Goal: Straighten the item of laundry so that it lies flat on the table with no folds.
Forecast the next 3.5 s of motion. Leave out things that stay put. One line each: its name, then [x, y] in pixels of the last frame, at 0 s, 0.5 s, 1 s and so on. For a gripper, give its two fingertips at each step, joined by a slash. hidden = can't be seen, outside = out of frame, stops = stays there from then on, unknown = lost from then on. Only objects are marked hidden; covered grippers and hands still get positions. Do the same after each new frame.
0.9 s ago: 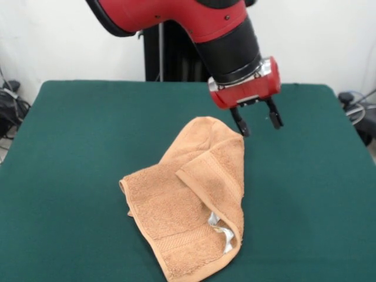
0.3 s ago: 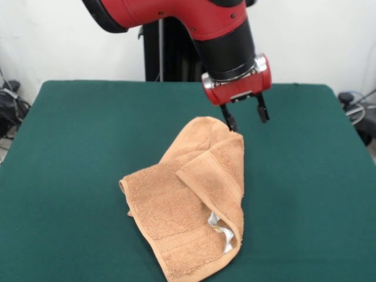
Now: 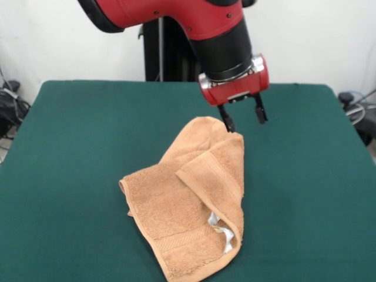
gripper: [262, 122]/[239, 130] [261, 128]/[238, 135] [264, 137]/[240, 146] [266, 148]/[243, 156] [265, 151]/[241, 160] [264, 152]/[240, 161] [265, 153]/[241, 162] [267, 155]/[244, 164]

